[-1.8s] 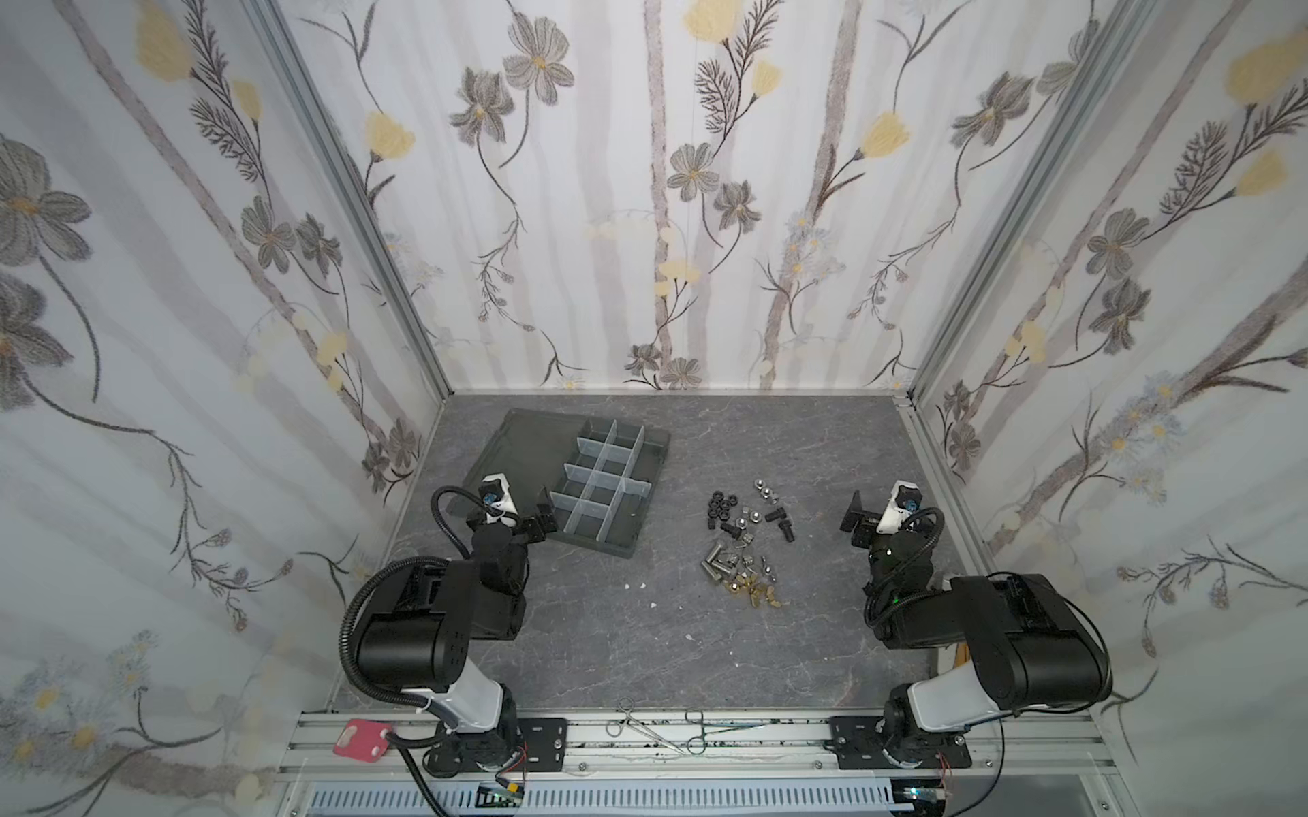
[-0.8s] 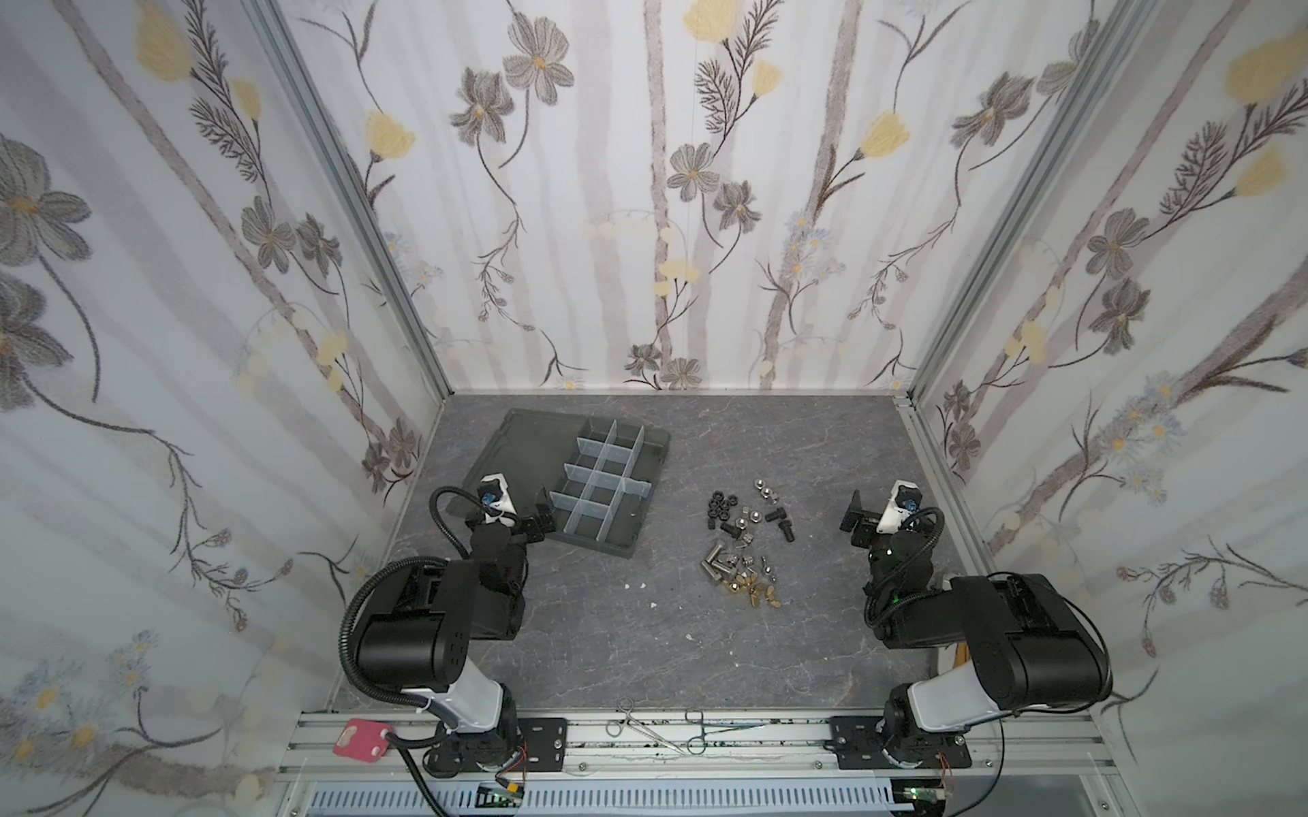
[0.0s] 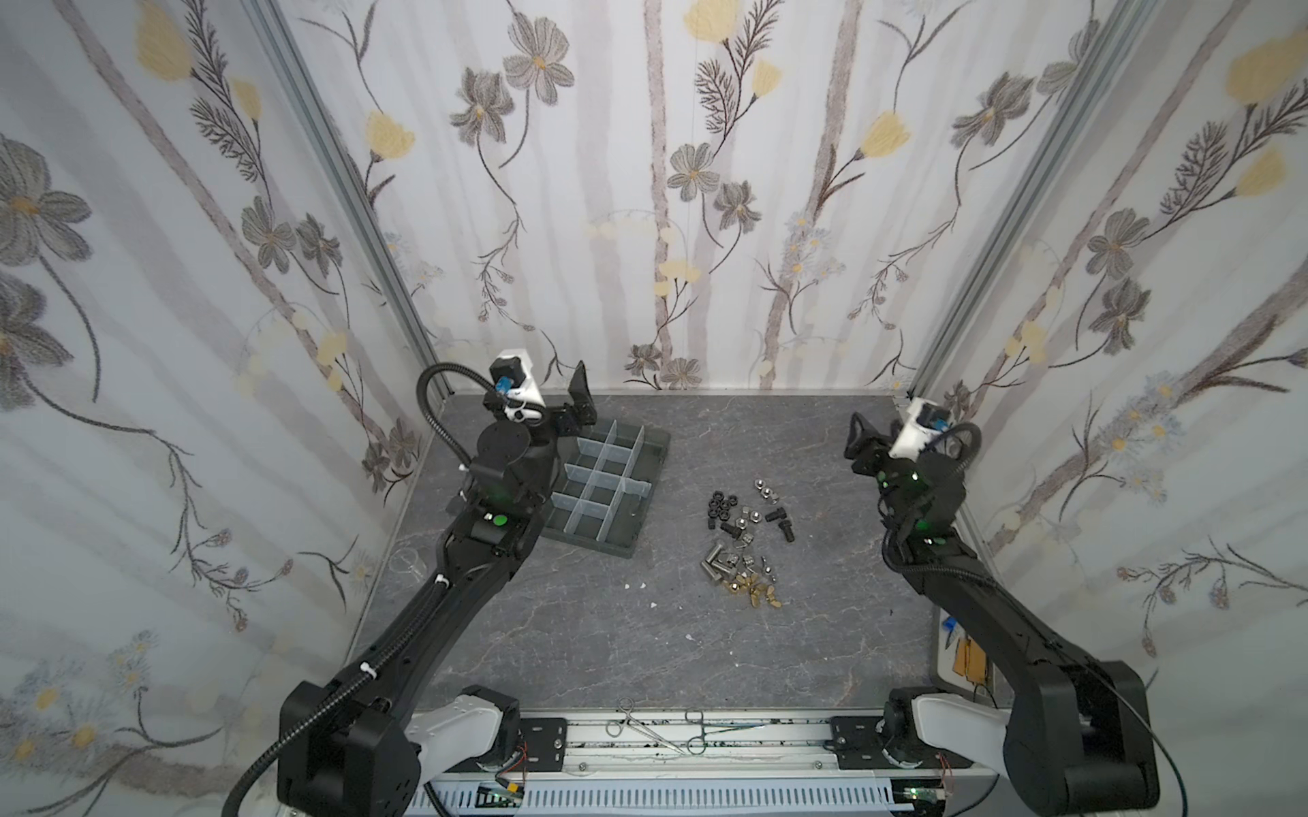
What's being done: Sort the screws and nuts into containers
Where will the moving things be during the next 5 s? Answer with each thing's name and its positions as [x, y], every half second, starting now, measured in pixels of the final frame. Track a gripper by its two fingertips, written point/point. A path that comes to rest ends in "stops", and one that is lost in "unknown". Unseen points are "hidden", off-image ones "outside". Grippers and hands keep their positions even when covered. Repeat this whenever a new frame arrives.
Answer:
robot's left gripper: [524, 371]/[583, 366] [706, 408]/[733, 415] [714, 474]/[731, 479] [705, 486]/[725, 491] [708, 491]/[725, 496] [710, 492]/[722, 495] [712, 493]/[721, 495] [701, 462]/[710, 464] [630, 495]/[640, 496] [638, 477]/[661, 479] [705, 484]/[723, 488]
robot's right gripper: [854, 413]/[890, 421] [805, 445]/[838, 449] [806, 487]/[843, 491] [788, 493]/[826, 493] [788, 489]/[828, 490] [788, 489]/[829, 490] [789, 491]/[829, 493] [786, 489]/[827, 492] [776, 492]/[817, 491] stops

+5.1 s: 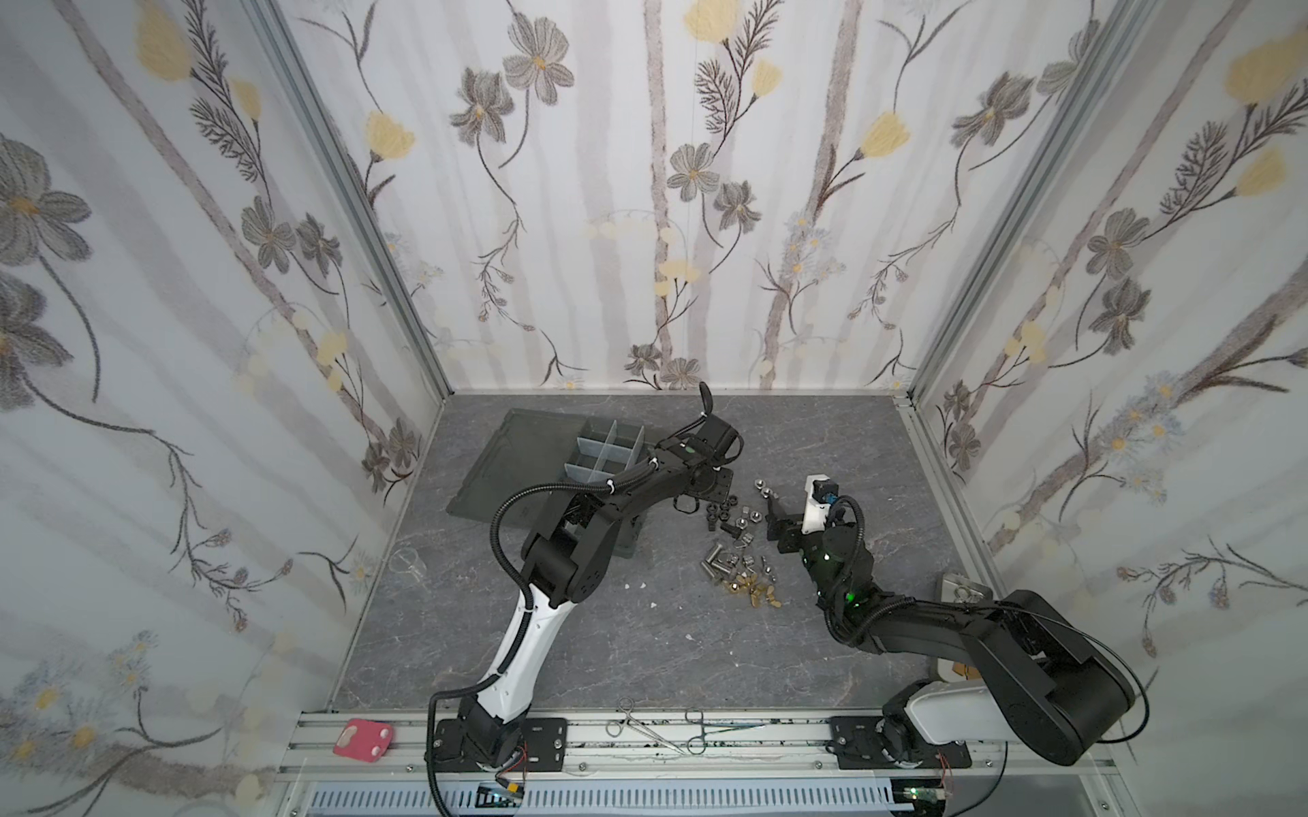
robot's left gripper: [705, 487]/[723, 492] [703, 506]/[720, 510] [701, 502]/[712, 505] [677, 479]/[696, 483] [695, 500]/[715, 506] [696, 502]/[707, 505] [693, 486]/[703, 488] [688, 498]/[708, 504] [689, 507]/[704, 511] [691, 498]/[700, 501] [629, 491]/[639, 492]

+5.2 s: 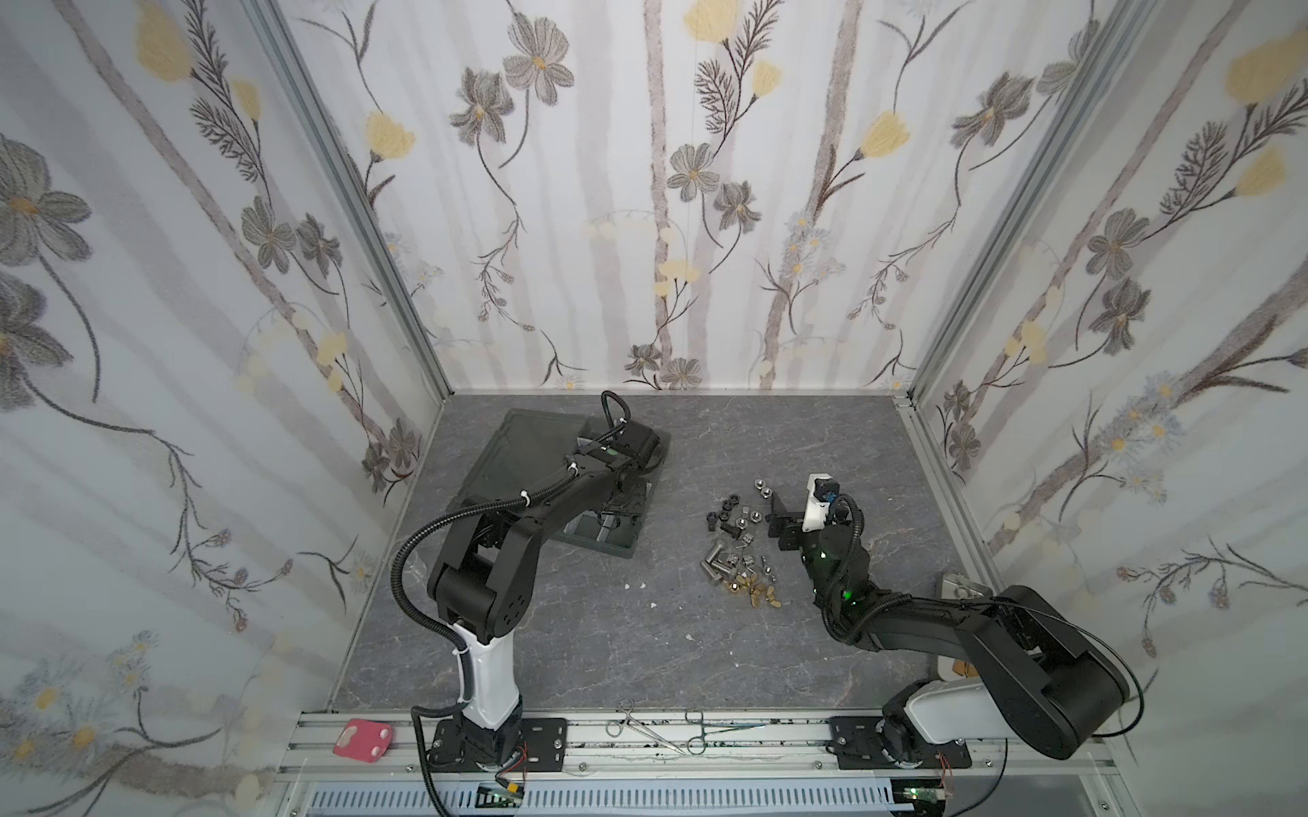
black nut: [726, 507] [726, 507] hidden hidden hidden hidden hidden hidden hidden [642, 515] hidden
robot's left gripper: [614, 507]/[625, 507] [659, 471]/[680, 473] [710, 493]/[727, 497] [716, 508]/[735, 514] [723, 500]/[737, 505] [724, 506]/[733, 509] [719, 498]/[727, 501] [671, 475]/[679, 476] [631, 507]/[651, 509] [687, 465]/[712, 471] [717, 481]/[742, 490]

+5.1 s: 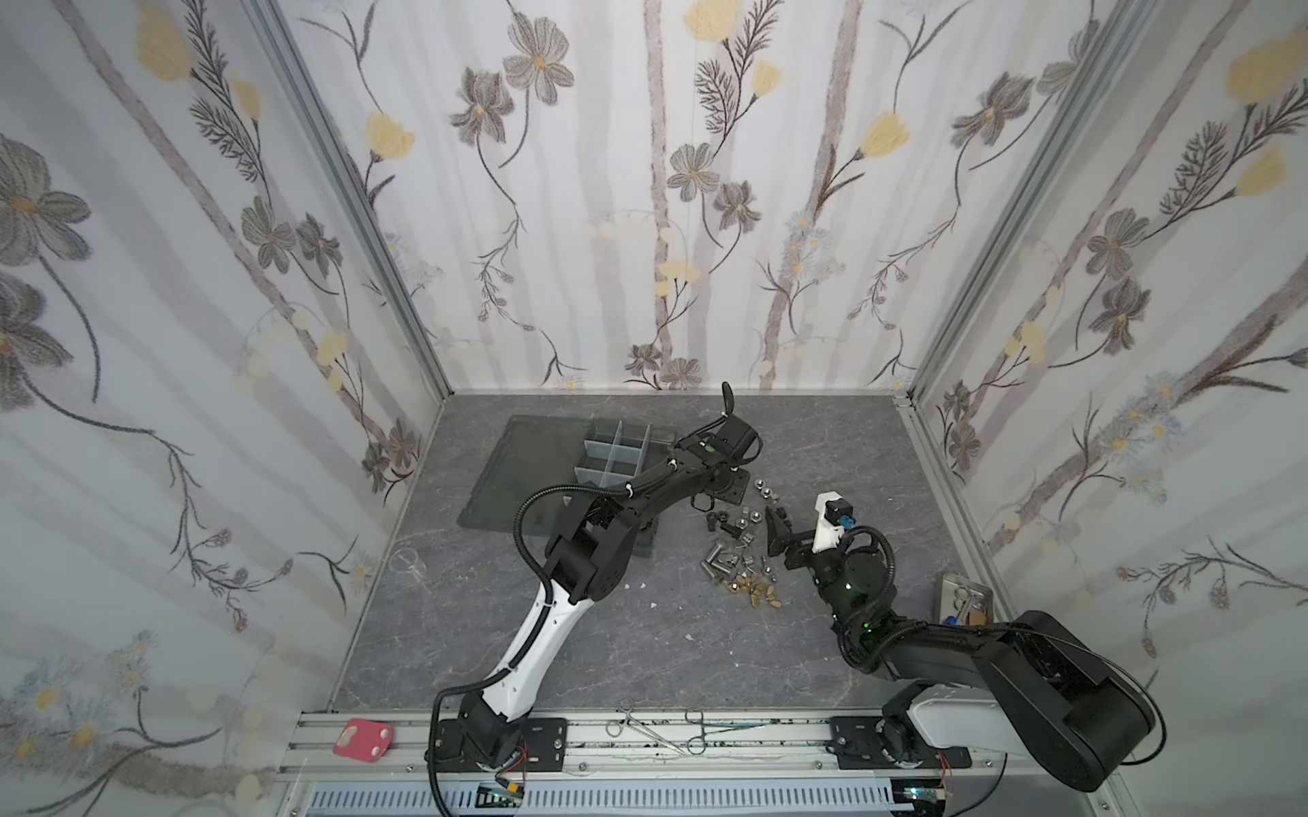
robot's left gripper: [716, 485]/[741, 493] [721, 493]/[740, 500] [725, 495]/[734, 498] [712, 478]/[721, 480] [642, 506]/[651, 506] [666, 480]/[689, 483] [710, 500]/[731, 505] [700, 514]/[720, 519] [702, 518]/[718, 522] [698, 516]/[708, 519] [695, 510]/[704, 512]

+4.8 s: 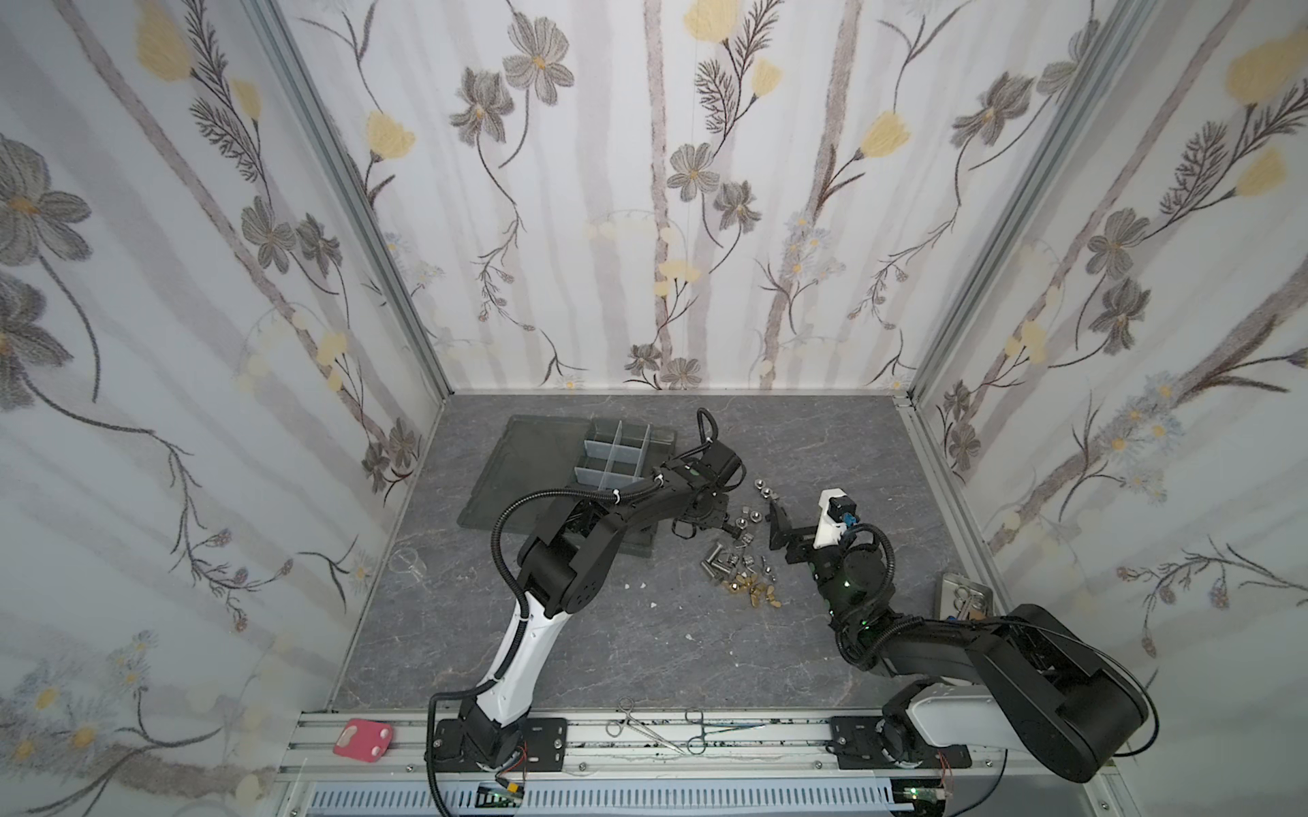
black nut: hidden [701, 525] [701, 525] [701, 525] hidden hidden hidden hidden [646, 525] [646, 525] hidden
robot's left gripper: [699, 514]/[707, 516] [691, 486]/[699, 488] [633, 509]/[644, 511] [672, 494]/[693, 499] [695, 518]/[716, 526] [697, 522]/[713, 529] [699, 521]/[709, 525] [687, 487]/[696, 489] [634, 499]/[651, 501] [689, 472]/[712, 477] [718, 496]/[740, 505]

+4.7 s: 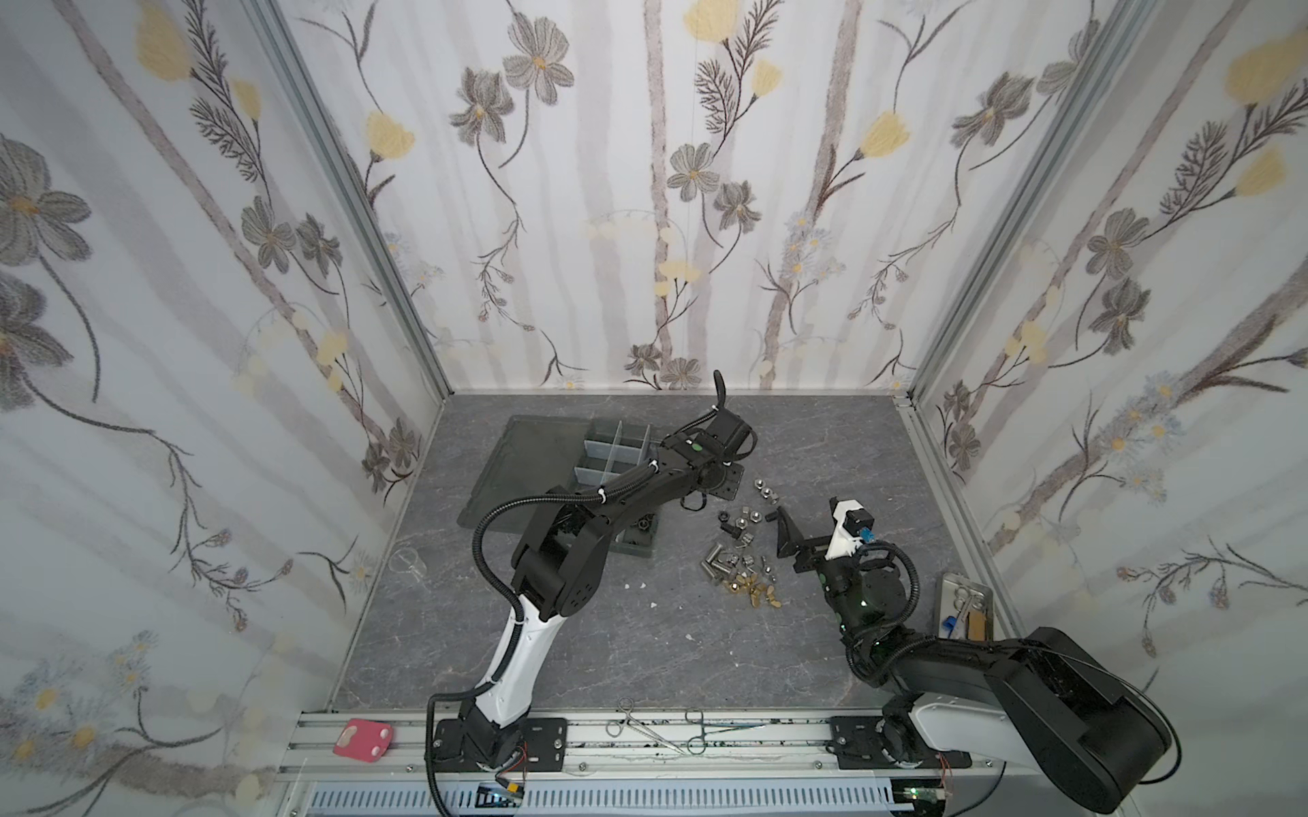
black nut: [723, 515] hidden hidden hidden hidden hidden [648, 517] hidden hidden hidden hidden
robot's left gripper: [712, 478]/[733, 485] [715, 508]/[737, 517] [719, 518]/[734, 524] [720, 518]/[729, 522] [703, 486]/[711, 489] [627, 503]/[641, 504] [659, 483]/[679, 486] [717, 507]/[736, 516] [718, 519]/[735, 528] [719, 518]/[733, 526] [696, 509]/[707, 514]

